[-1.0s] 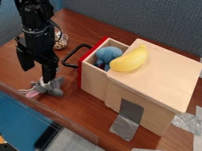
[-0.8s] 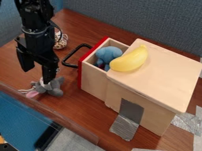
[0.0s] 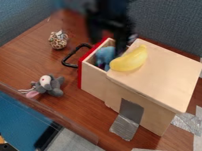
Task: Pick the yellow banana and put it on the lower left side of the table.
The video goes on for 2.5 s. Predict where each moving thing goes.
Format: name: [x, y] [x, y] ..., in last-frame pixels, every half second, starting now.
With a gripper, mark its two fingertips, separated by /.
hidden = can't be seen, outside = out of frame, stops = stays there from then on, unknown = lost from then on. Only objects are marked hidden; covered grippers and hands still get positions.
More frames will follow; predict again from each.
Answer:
yellow banana: [130, 60] [130, 60] [128, 60] [86, 46] [37, 52] [15, 65]
black robot gripper: [95, 43]/[119, 55] [117, 56]/[138, 71] [126, 57]/[142, 68] [85, 43]/[101, 53] [35, 49]/[51, 59] [15, 62]/[29, 71]

